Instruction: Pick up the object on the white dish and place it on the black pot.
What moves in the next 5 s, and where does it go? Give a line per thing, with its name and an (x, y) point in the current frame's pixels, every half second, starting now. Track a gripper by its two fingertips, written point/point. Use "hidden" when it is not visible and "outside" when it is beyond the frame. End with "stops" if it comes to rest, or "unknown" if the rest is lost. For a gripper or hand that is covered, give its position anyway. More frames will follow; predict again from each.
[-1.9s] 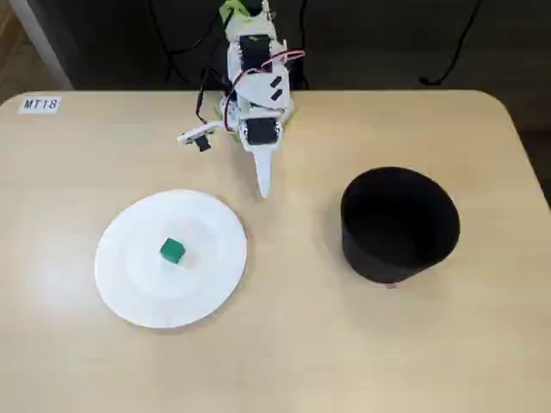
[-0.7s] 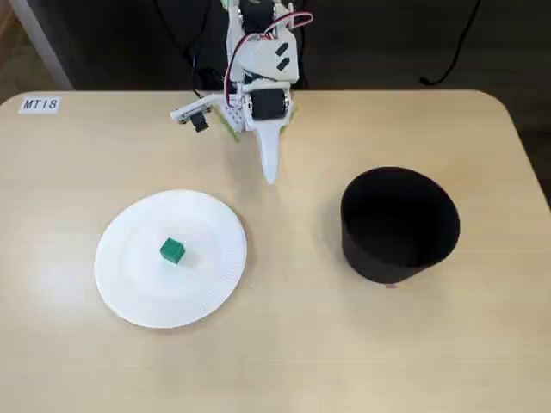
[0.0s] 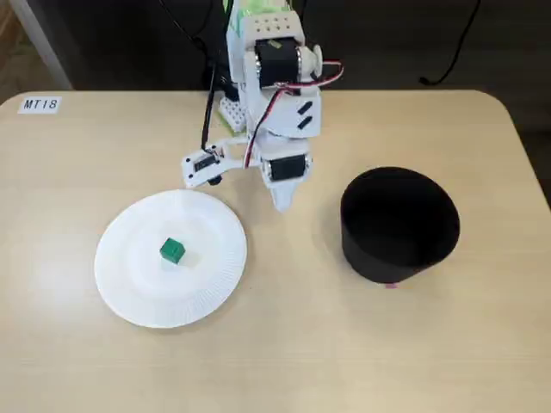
small green cube: (172, 251) (172, 251) (172, 251) (172, 251) (172, 251) (172, 251) (172, 251) (174, 251) (175, 248) (173, 239) (225, 229)
white robot gripper: (282, 212)/(282, 206) (284, 233)/(283, 221) (278, 262)/(276, 232) (257, 288)/(258, 240) (205, 283)/(216, 238) (170, 275)/(188, 236) (156, 264)/(178, 239) (162, 260)/(178, 242) (166, 257)/(179, 241) (164, 248)/(176, 233) (219, 240)/(225, 223)

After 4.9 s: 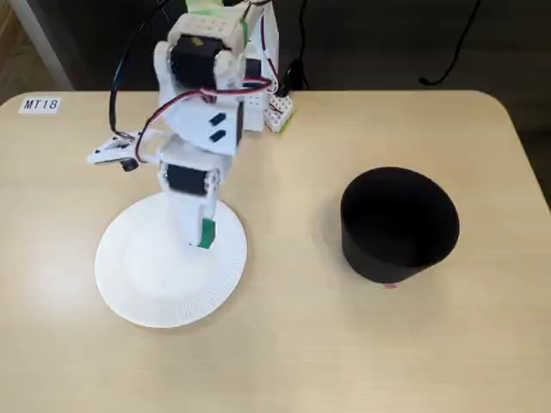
small green cube: (202, 233) (316, 210) (395, 204) (417, 213) (404, 223) (398, 234) (401, 239) stops
white robot gripper: (195, 245)/(202, 228) (318, 221)/(313, 204) (405, 211)/(387, 201) (428, 221)/(407, 211) (415, 233)/(396, 218) (416, 239)/(392, 221) (412, 238)/(397, 227) (390, 217)/(386, 213) (296, 162)/(294, 159) (252, 149)/(252, 145) (256, 175)/(256, 171)

